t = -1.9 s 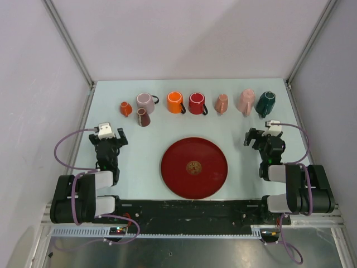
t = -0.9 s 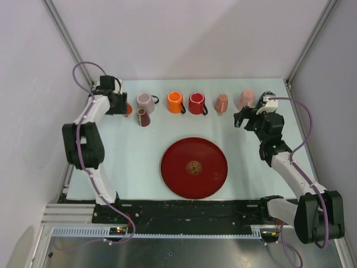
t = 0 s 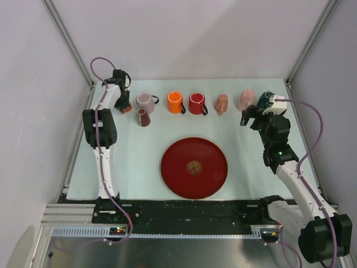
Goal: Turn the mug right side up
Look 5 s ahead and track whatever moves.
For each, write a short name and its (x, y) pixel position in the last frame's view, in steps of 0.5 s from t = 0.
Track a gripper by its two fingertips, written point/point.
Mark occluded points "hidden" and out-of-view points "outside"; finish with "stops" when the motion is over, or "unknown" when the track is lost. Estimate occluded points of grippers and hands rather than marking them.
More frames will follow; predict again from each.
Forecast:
small orange cup: (126, 107) (115, 89) (158, 68) (173, 76) (199, 91) (206, 136) (206, 145) stops
robot's left gripper: (123, 112)/(123, 112) (113, 96)/(113, 96) (154, 77)/(154, 77) (172, 88)/(172, 88) (150, 98)/(165, 105) (127, 100)/(146, 107) (126, 106)/(145, 112) (130, 115)/(148, 119) (134, 114)/(150, 116) (138, 115)/(147, 116) (141, 113)/(151, 113)
robot's right gripper: (243, 110)/(264, 112) (218, 99)/(236, 98) (176, 82)/(184, 80) (172, 79)/(174, 79) (195, 91)/(196, 91) (202, 146)/(203, 145) (203, 151)/(204, 150) (196, 154)/(207, 141) (193, 144)/(207, 131) (194, 143)/(207, 130) (181, 127)/(196, 120)

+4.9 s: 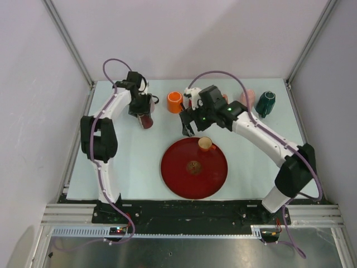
small brown mug: (145, 119) (157, 98) (166, 92) (176, 90) (196, 124) (211, 149) (215, 154) stops
robot's left gripper: (140, 117)/(149, 117) (149, 94)/(158, 95) (158, 89)/(166, 90) (159, 89)/(171, 92) (133, 89)/(151, 92) (125, 96)/(145, 98) (127, 107)/(146, 107) (141, 89)/(154, 99) (154, 88)/(157, 102) (151, 96)/(151, 103) (145, 99)/(145, 100)
robot's right gripper: (184, 133)/(199, 124) (172, 96)/(180, 100) (168, 82)/(168, 89) (173, 84)/(173, 84) (192, 121)/(193, 121) (211, 155)/(211, 155) (205, 155)/(213, 152) (202, 153)/(220, 147) (206, 157)/(224, 150) (209, 156)/(228, 150) (209, 156)/(228, 149)

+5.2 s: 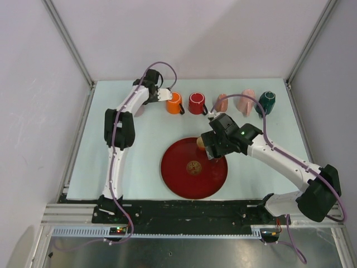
lilac mug with black handle: (138, 107) (144, 106) (150, 105) (157, 104) (170, 121) (182, 142) (186, 148) stops
robot's left gripper: (143, 100)/(143, 100) (135, 95)/(136, 95) (148, 90)/(148, 90) (156, 91)/(156, 91) (137, 85)/(153, 92) (123, 87)/(141, 93) (128, 90)/(144, 98) (158, 85)/(163, 103) (187, 103)/(179, 115) (186, 103)/(179, 112) (181, 107)/(180, 108)
robot's right gripper: (210, 155)/(229, 148) (198, 136)/(216, 131) (163, 109)/(173, 108) (158, 102)/(160, 103) (170, 123)/(170, 123) (177, 152)/(177, 152) (177, 154)/(181, 149) (190, 132)/(201, 125) (216, 136)/(228, 133) (220, 136)/(232, 134) (220, 134)/(232, 133)

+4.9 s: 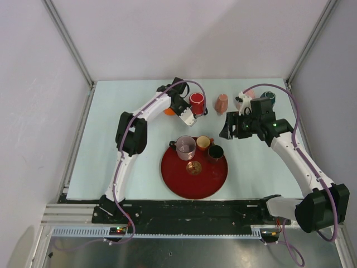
orange mug with black handle: (171, 105) (172, 100) (174, 95) (177, 89) (166, 135) (172, 161) (174, 160) (174, 157) stops
robot's left gripper: (181, 108)/(181, 108) (175, 96)/(175, 97) (170, 68)/(170, 68) (177, 74)/(178, 74) (122, 78)/(140, 81) (110, 95)/(130, 98) (108, 94)/(128, 98) (108, 93)/(128, 98) (108, 94)/(128, 98) (109, 97)/(129, 101) (109, 104)/(128, 109)
robot's right gripper: (220, 135)/(232, 133) (216, 125)/(229, 124) (186, 99)/(196, 96) (175, 92)/(176, 92) (169, 137)/(169, 136) (170, 168)/(170, 167) (169, 166)/(169, 166) (167, 165)/(170, 159) (157, 156)/(166, 142) (244, 99)/(263, 100) (265, 110)/(277, 113)

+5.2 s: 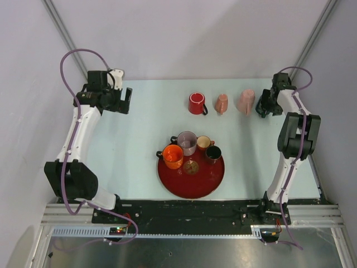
dark green mug: (266, 104) (271, 99) (273, 86) (231, 84) (189, 81) (168, 91) (164, 113) (162, 131) (162, 136) (183, 149) (193, 164)
robot's left gripper: (108, 104)/(128, 109) (111, 103)/(130, 110) (133, 96)/(142, 118) (154, 72)/(165, 91) (156, 68)/(165, 82) (162, 74)/(163, 76) (154, 97)/(155, 99) (155, 128)/(156, 130) (156, 129)/(157, 131) (151, 123)/(161, 140) (149, 118)/(160, 136)
robot's right gripper: (262, 112)/(273, 115) (267, 111)/(269, 111) (270, 91)/(272, 92) (199, 87)/(200, 88) (180, 91)/(180, 92) (175, 97)/(176, 98) (187, 111)/(197, 98) (177, 136)/(178, 117) (174, 133)/(173, 130) (197, 151)/(197, 148) (201, 167)/(203, 165)

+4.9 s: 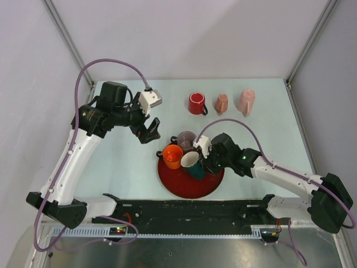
large pink mug: (246, 102) (246, 102) (246, 102) (246, 102) (246, 102) (246, 102) (248, 101) (231, 94) (187, 79) (166, 81) (162, 97)
robot's left gripper: (149, 118)/(160, 136) (148, 116)/(159, 133) (149, 114)/(160, 132) (149, 114)/(160, 132) (148, 113)/(160, 130) (145, 111)/(158, 127) (145, 109)/(158, 126) (139, 102)/(154, 122) (141, 70)/(158, 92) (142, 66)/(155, 81) (151, 81)/(152, 82)
robot's right gripper: (202, 169)/(204, 167) (201, 167)/(202, 165) (199, 169)/(205, 162) (207, 143)/(223, 133) (243, 105)/(261, 107) (242, 111)/(253, 111) (247, 109)/(249, 109) (243, 97)/(244, 98) (188, 86)/(188, 86) (172, 96)/(171, 96) (175, 96)/(176, 99)

